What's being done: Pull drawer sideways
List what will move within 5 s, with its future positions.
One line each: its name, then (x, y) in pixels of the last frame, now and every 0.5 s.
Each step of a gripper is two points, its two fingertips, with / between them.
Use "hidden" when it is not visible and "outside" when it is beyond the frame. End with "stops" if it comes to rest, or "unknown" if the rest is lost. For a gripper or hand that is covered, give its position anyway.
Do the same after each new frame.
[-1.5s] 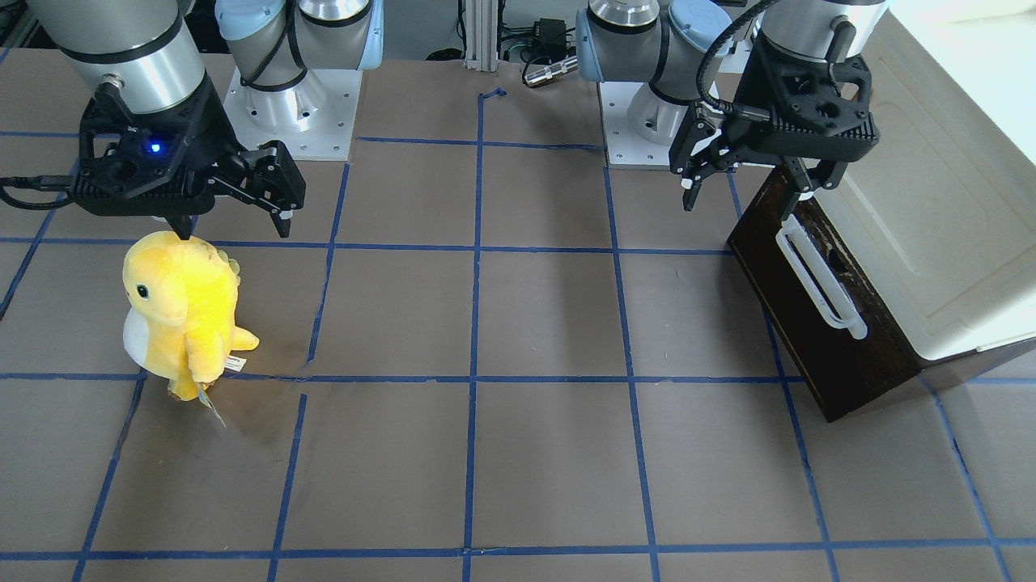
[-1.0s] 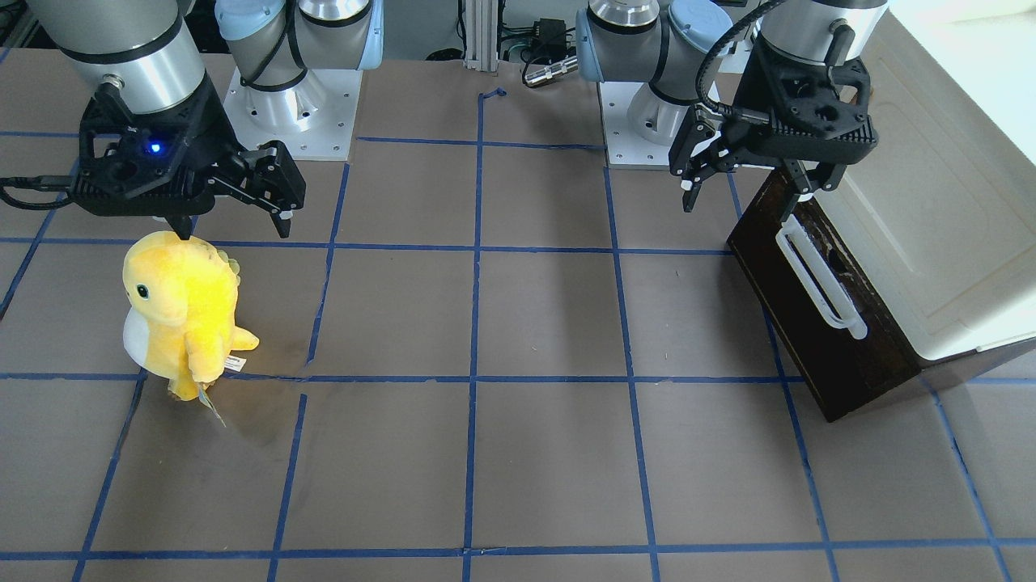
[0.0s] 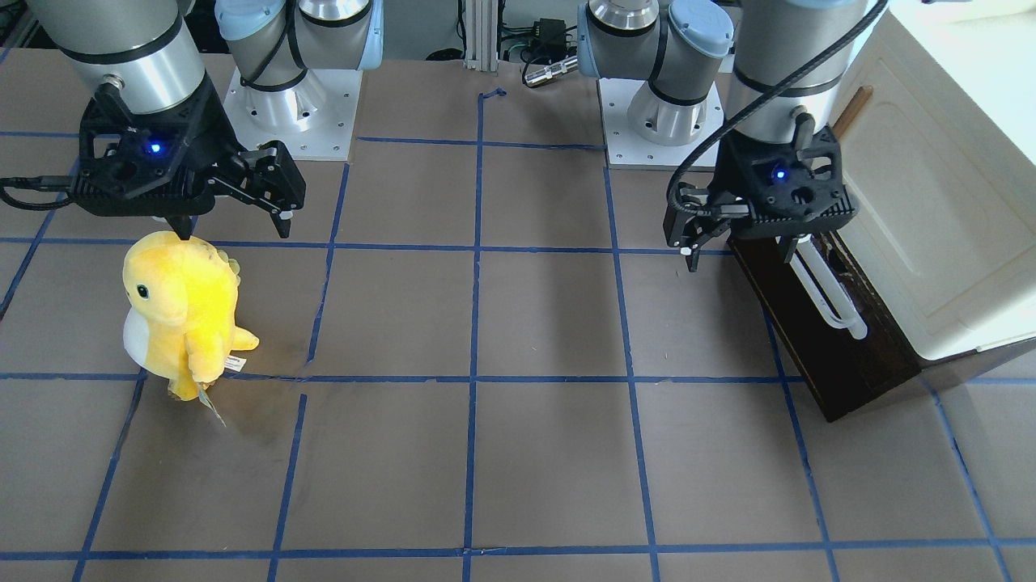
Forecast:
right gripper: (691, 270)/(787, 264) (713, 275)/(786, 255) (735, 280)/(785, 246) (757, 284)/(783, 238) (778, 289)/(798, 243) (808, 296)/(825, 261) (827, 301)/(844, 274) stops

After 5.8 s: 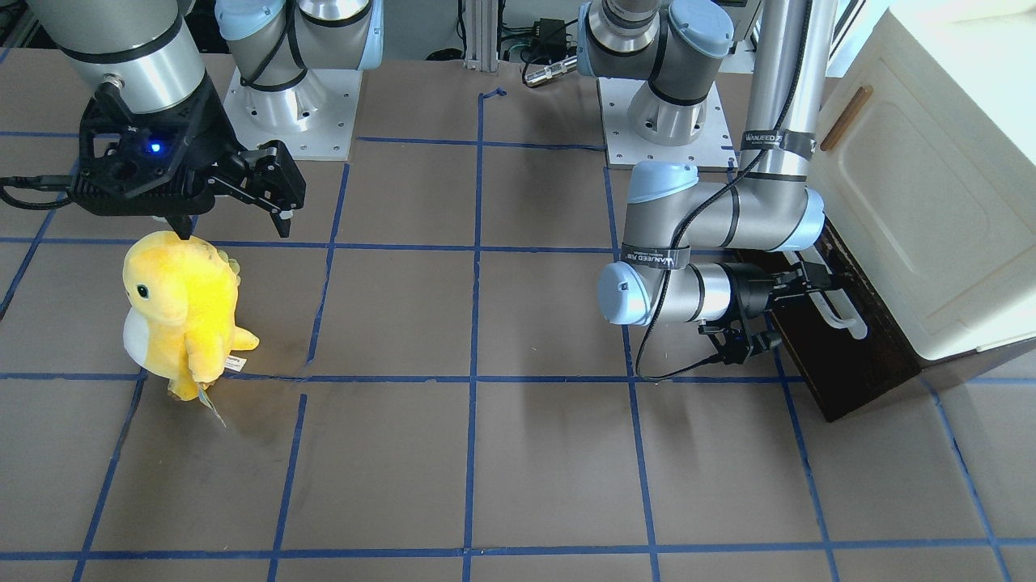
right gripper: (835, 296)/(848, 278) (831, 295)/(841, 281) (827, 295)/(834, 283) (825, 294)/(830, 285) (825, 294)/(830, 285) (824, 294)/(829, 285) (824, 294)/(829, 285) (825, 294)/(829, 285) (825, 294)/(829, 285) (817, 297)/(821, 287) (809, 300)/(813, 290)

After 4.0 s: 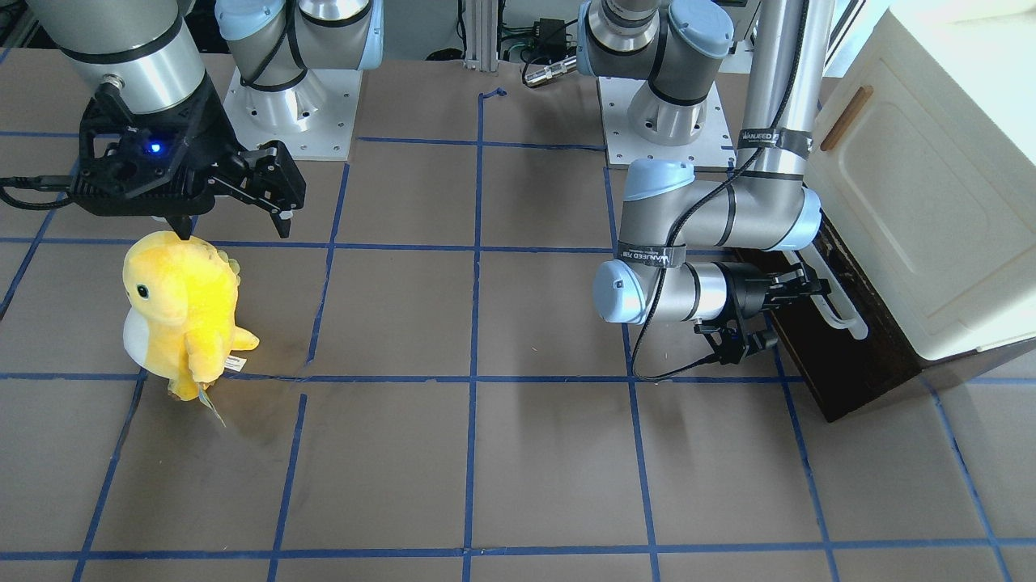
dark wooden drawer with white handle: (895, 276) (888, 278) (881, 280) (874, 281) (862, 285) (849, 288) (839, 290) (830, 292) (821, 294) stops
right gripper: (826, 294)/(829, 285) (818, 297)/(821, 287) (810, 300)/(813, 290) (801, 302)/(805, 293) (789, 307)/(792, 297) (777, 309)/(781, 299) (768, 309)/(772, 299) (761, 310)/(765, 298) (753, 310)/(758, 298) (740, 304)/(756, 289) (725, 296)/(757, 277)

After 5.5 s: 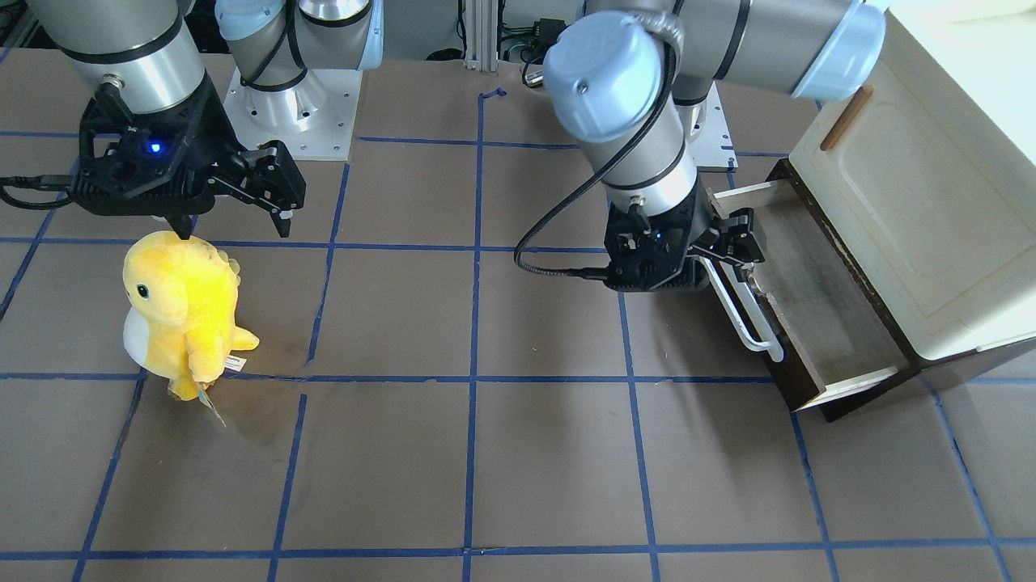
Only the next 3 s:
right gripper: (709, 288)/(758, 265) (699, 247)/(771, 243) (690, 208)/(784, 221) (693, 205)/(787, 216) (697, 202)/(791, 211) stops

